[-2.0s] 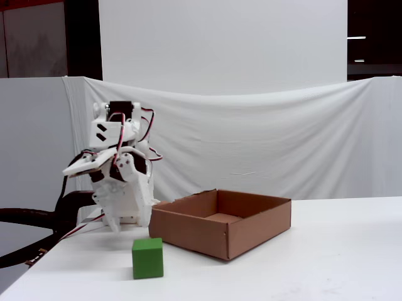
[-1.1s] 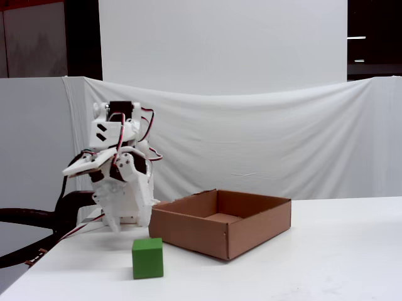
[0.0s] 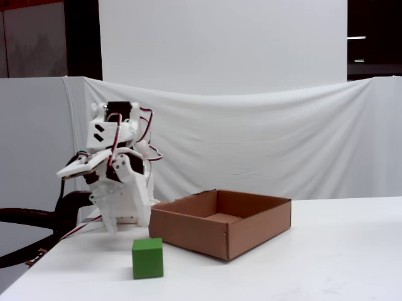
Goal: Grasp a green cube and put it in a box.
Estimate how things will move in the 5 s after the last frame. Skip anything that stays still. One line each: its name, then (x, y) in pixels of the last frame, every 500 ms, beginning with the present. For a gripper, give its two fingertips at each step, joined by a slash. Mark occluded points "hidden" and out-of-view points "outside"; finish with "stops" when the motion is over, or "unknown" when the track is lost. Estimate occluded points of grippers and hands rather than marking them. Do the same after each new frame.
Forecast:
green cube: (148, 258) (148, 258) (148, 258) (148, 258) (148, 258) (148, 258) (148, 258) (147, 258) (146, 258) (147, 253) (148, 230)
gripper: (116, 248)/(126, 247) (114, 224)/(129, 223) (116, 218)/(136, 217) (132, 247)/(162, 248) (130, 255)/(160, 256) (127, 270)/(152, 272) (128, 268)/(147, 269) (131, 269)/(146, 269) (132, 272)/(143, 272) (134, 272)/(142, 272) (132, 258)/(140, 258)

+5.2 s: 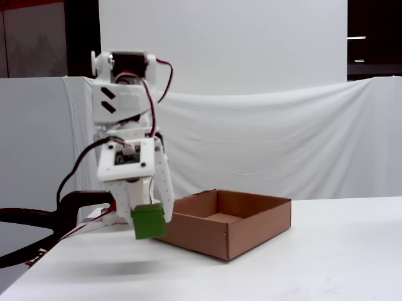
green cube: (149, 221) (183, 191) (208, 186) (215, 215) (213, 225) stops
gripper: (135, 239)/(143, 239) (170, 188)/(177, 187) (199, 186)/(206, 185) (200, 227)/(207, 226) (199, 238)/(211, 238) (197, 219)/(221, 217) (183, 189)/(206, 184) (112, 209)/(117, 207) (111, 242)/(111, 242) (112, 246)/(113, 246) (110, 247)/(113, 247)

